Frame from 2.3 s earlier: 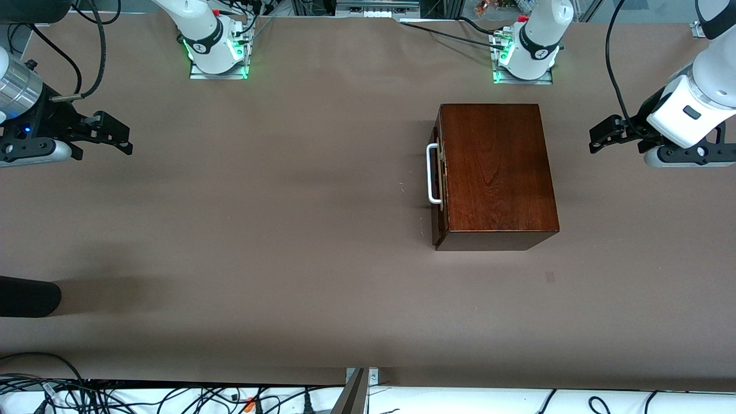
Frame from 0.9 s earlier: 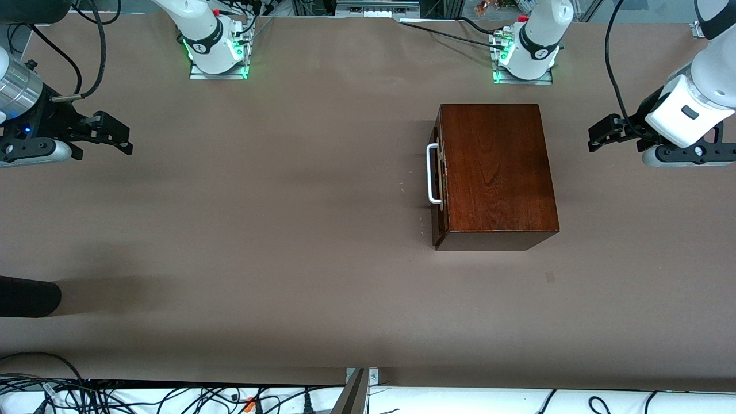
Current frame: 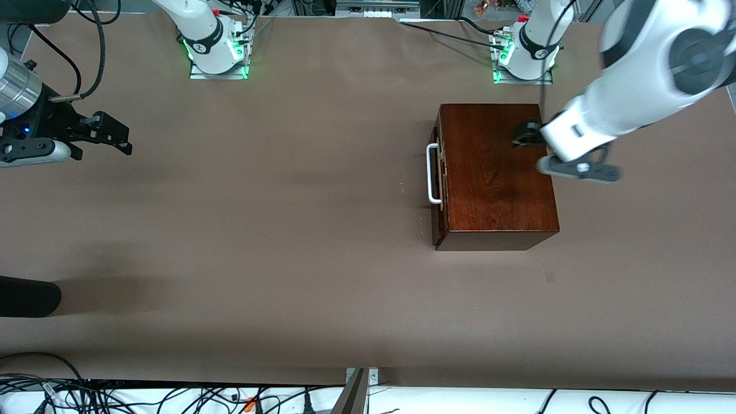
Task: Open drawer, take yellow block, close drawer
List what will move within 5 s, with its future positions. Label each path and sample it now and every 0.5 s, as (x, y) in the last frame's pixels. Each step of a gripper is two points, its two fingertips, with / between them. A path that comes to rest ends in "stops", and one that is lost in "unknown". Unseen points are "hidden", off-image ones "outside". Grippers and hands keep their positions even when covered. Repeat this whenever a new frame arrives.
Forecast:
wooden drawer with white handle: (485, 174) (485, 174) (485, 174) (485, 174) (485, 174) (485, 174) (485, 174) (485, 174) (477, 174) (465, 174) (459, 174)
robot's left gripper: (513, 145)/(554, 152) (436, 143)/(473, 153) (400, 164)/(435, 167) (399, 174)/(432, 174) (403, 174)/(435, 172) (403, 173)/(435, 171) (402, 174)/(433, 172) (400, 176)/(431, 174) (389, 176)/(420, 172) (375, 172)/(406, 169) (370, 172)/(402, 169)

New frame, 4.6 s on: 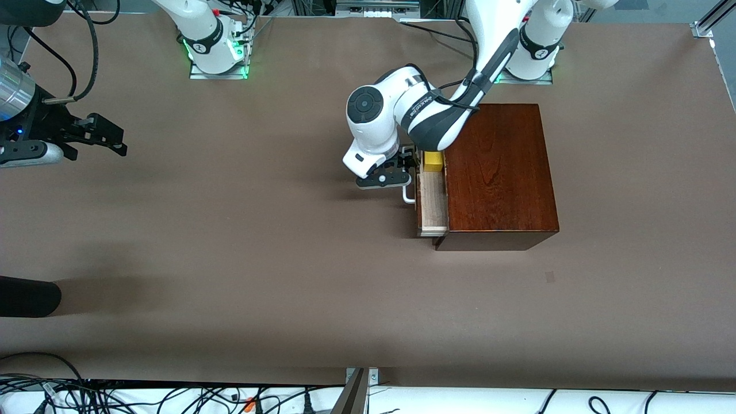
robot's left gripper: (373, 172)/(405, 169) (367, 172)/(399, 170) (368, 169)/(400, 166) (413, 159)/(452, 157) (525, 162)/(570, 160) (591, 169)/(638, 169) (605, 135)/(652, 137) (601, 138)/(649, 140) stops
robot's right gripper: (78, 155)/(124, 152) (77, 155)/(122, 152) (77, 155)/(122, 152) (77, 155)/(122, 152) (90, 159)/(135, 155) (163, 161)/(205, 148) (297, 127)/(326, 99) (385, 156)/(396, 124) (417, 164)/(419, 135) (423, 167)/(424, 140) (424, 170)/(424, 144)

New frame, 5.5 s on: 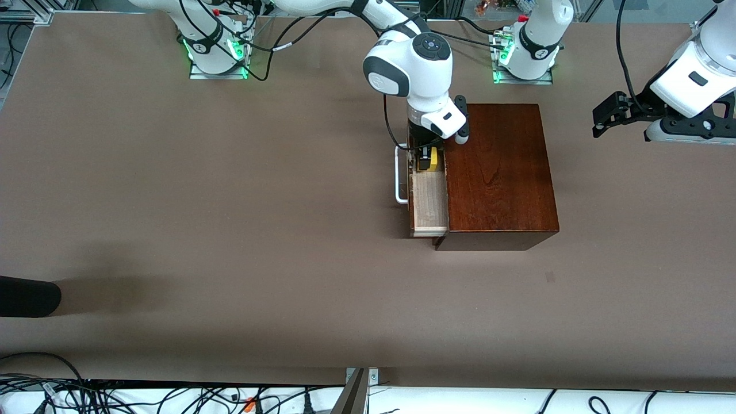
yellow block: (427, 159) (426, 158) (416, 148) (356, 164) (266, 192) (188, 197) (176, 210) (190, 215) (203, 222) stops
robot's left gripper: (596, 134)/(643, 137) (594, 133)/(642, 137) (594, 132)/(641, 135) (594, 131)/(641, 135) (594, 131)/(641, 135) (594, 131)/(641, 135) (594, 131)/(642, 134) (595, 131)/(642, 134) (595, 131)/(643, 134) (593, 126)/(640, 129) (524, 107)/(563, 125)
robot's right gripper: (423, 170)/(423, 152) (422, 169)/(422, 154) (415, 157)/(417, 139) (353, 171)/(363, 151) (246, 196)/(265, 176) (172, 198)/(193, 183) (163, 209)/(182, 199) (180, 212)/(198, 208) (194, 219)/(212, 218) (198, 222)/(215, 222) (188, 224)/(214, 224)

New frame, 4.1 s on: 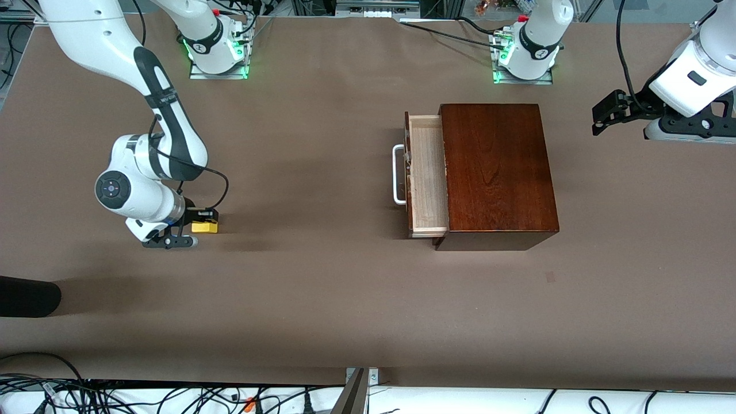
wooden drawer with white handle: (452, 174) (452, 174) (452, 174) (452, 174) (452, 174) (452, 174) (463, 174) (480, 174) stops
robot's left gripper: (595, 131)/(643, 134) (591, 124)/(638, 127) (517, 107)/(554, 127) (430, 128)/(453, 159) (385, 155)/(390, 190) (388, 164)/(387, 196) (398, 164)/(396, 196) (418, 164)/(417, 196) (424, 164)/(423, 197) (427, 166)/(427, 199) (433, 151)/(443, 187)
robot's right gripper: (195, 220)/(212, 219) (198, 222)/(215, 222) (185, 224)/(213, 223) (144, 190)/(181, 187) (103, 160)/(147, 156) (86, 155)/(130, 153) (78, 155)/(124, 152) (84, 155)/(130, 152) stops

